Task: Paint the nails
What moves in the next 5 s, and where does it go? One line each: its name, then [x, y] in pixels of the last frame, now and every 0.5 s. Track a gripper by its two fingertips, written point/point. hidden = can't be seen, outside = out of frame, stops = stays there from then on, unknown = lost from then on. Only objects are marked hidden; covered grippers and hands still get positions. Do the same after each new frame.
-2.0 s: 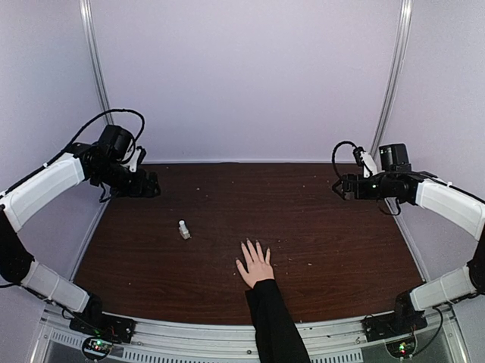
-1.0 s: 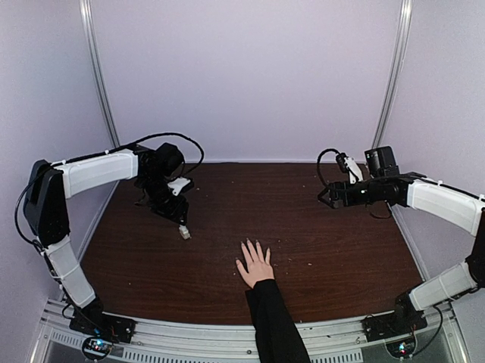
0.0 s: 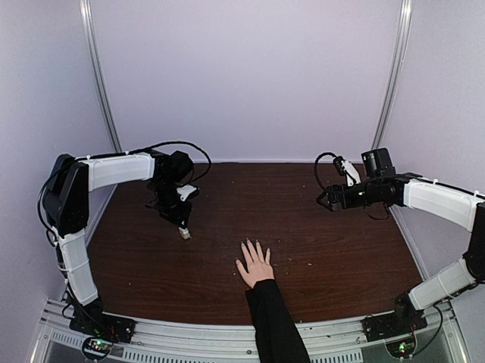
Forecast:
nail polish bottle with white cap: [184, 231] [184, 231] [186, 229] [209, 220] [232, 210] [249, 209] [253, 208] [254, 206] [254, 205] [257, 201] [273, 191]
robot's left gripper: [178, 224]/[186, 228] [179, 225]/[185, 227] [182, 224]/[186, 226] [205, 196]/[209, 198] [228, 199]/[232, 200] [244, 208]/[249, 208] [245, 204]/[250, 204] [247, 203]/[252, 203] [250, 203]/[255, 203] [249, 203]/[259, 203] [230, 177]/[253, 178]
robot's right gripper: [317, 201]/[338, 198] [317, 202]/[337, 199] [316, 202]/[336, 199] [299, 213]/[314, 199] [280, 237]/[294, 207] [260, 242]/[271, 214] [255, 225]/[265, 206] [254, 223]/[262, 208] [257, 218]/[263, 206] [258, 214]/[263, 207] [272, 206]/[277, 199]

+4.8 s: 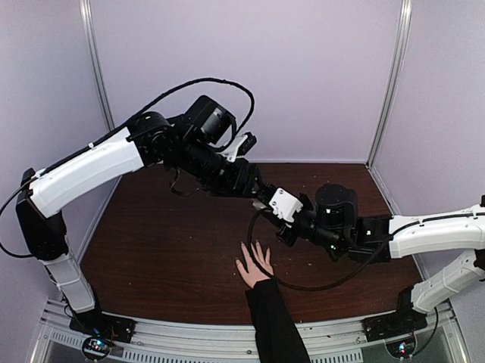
nail polish bottle with white cap: [260, 198] [290, 188] [293, 200] [279, 211] [275, 213] [274, 212] [275, 196] [277, 179] [280, 176] [278, 176] [271, 193]
robot's left gripper: [243, 193]/[265, 194] [217, 160]/[243, 166] [244, 179]/[255, 198] [271, 191]/[266, 214] [279, 192]/[274, 207] [279, 198]/[278, 201] [280, 186]/[280, 190] [279, 165]/[282, 168] [276, 165]/[281, 167] [256, 156]/[268, 166] [273, 169]/[272, 182]
robot's right gripper: [261, 211]/[266, 203] [295, 189]/[300, 183] [293, 211]/[296, 204] [278, 222]/[277, 215] [275, 226]/[274, 219] [275, 227]/[273, 219] [275, 213]/[276, 206] [275, 191]/[279, 185] [277, 188]/[282, 183] [278, 186]/[282, 181] [271, 206]/[270, 199]

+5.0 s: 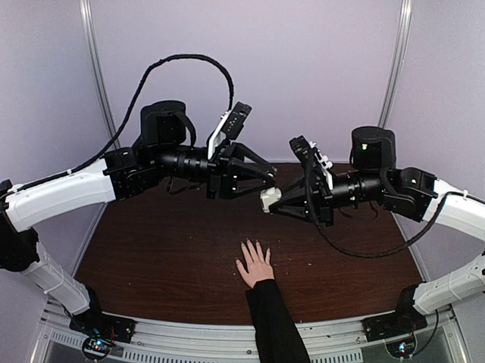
nail polish bottle with white cap: [271, 194] [269, 197] [270, 190] [272, 177] [273, 176] [273, 180] [268, 194] [266, 198] [266, 196] [270, 185] [274, 179]
robot's left gripper: [275, 171]/[273, 181] [276, 179]/[275, 183] [276, 172]/[276, 175] [272, 161]/[275, 163] [271, 161]/[275, 162] [246, 142]/[256, 150] [257, 166]/[255, 179] [270, 186]/[267, 194] [271, 187]/[270, 191] [274, 176]/[275, 179] [274, 168]/[278, 170]
robot's right gripper: [270, 208]/[269, 201] [269, 212]/[268, 205] [269, 202]/[270, 196] [270, 188]/[274, 183] [272, 187]/[277, 182] [272, 192]/[275, 186] [270, 206]/[269, 200] [267, 213]/[265, 206] [266, 212]/[265, 205] [270, 198]/[272, 192] [273, 189]/[277, 184]

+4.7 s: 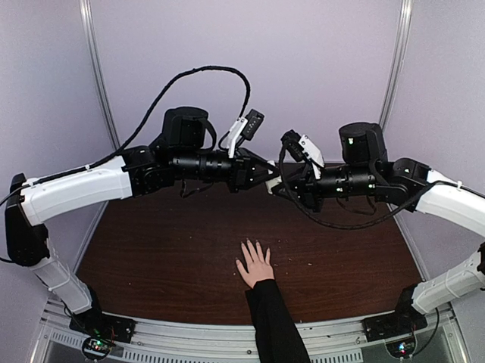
nail polish bottle with white cap: [274, 178] [274, 179] [271, 188] [267, 195] [264, 200] [267, 189] [270, 177] [272, 173] [271, 180] [265, 191] [264, 193]
robot's left gripper: [275, 169]/[277, 172] [264, 166]/[274, 171] [259, 166]/[260, 177] [267, 175]/[263, 184] [269, 181]/[267, 184] [270, 171]/[270, 174] [270, 162]/[273, 164] [264, 159]/[271, 162] [257, 157]/[258, 166] [267, 176]/[261, 188] [269, 181]/[267, 185]
robot's right gripper: [273, 191]/[276, 185] [273, 189]/[277, 184] [270, 201]/[271, 195] [266, 213]/[265, 206] [266, 214]/[264, 208] [267, 201]/[268, 195] [271, 188]/[275, 183] [273, 186]/[277, 181] [272, 193]/[273, 187] [266, 207]/[264, 201] [267, 207]/[264, 202]

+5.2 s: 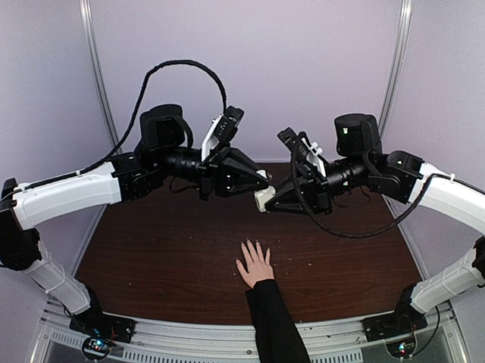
nail polish bottle with white cap: [264, 193] [268, 177] [272, 170] [276, 164] [275, 166] [273, 171] [271, 183] [268, 185] [267, 188] [267, 188] [268, 176]
robot's left gripper: [270, 179]/[268, 183] [271, 165]/[272, 168] [276, 154]/[279, 156] [273, 153]/[277, 154] [267, 154]/[275, 156] [242, 142]/[254, 149] [257, 158]/[251, 175] [273, 171]/[263, 187] [272, 167]/[265, 177] [271, 170]/[268, 175] [271, 160]/[271, 164]
robot's right gripper: [266, 205]/[264, 199] [268, 189]/[269, 184] [273, 176]/[277, 171] [275, 173]/[279, 168] [272, 175]/[276, 170] [273, 181]/[276, 175] [272, 197]/[270, 191] [270, 200]/[265, 195] [270, 203]/[265, 198] [270, 204]/[265, 198] [268, 191]/[268, 185]

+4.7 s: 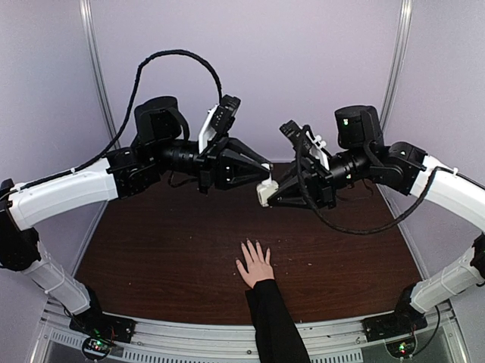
nail polish bottle with white cap: [267, 187] [269, 169] [272, 159] [272, 161] [279, 170] [274, 196] [269, 206] [267, 208] [267, 208] [269, 202] [270, 192]
robot's left gripper: [271, 168]/[269, 173] [269, 149]/[271, 153] [268, 143]/[273, 144] [259, 145]/[270, 148] [230, 133]/[248, 141] [239, 165]/[238, 184] [257, 174]/[251, 191] [266, 183]/[260, 195] [268, 190]/[265, 197] [270, 184]/[269, 189] [271, 177]/[271, 181]
robot's right gripper: [268, 201]/[265, 195] [270, 178]/[272, 173] [271, 168]/[276, 163] [272, 171]/[276, 166] [282, 181]/[286, 176] [275, 213]/[274, 207] [271, 219]/[269, 214] [271, 223]/[268, 217] [270, 222]/[267, 217] [271, 215]/[268, 210] [271, 207]/[270, 201]

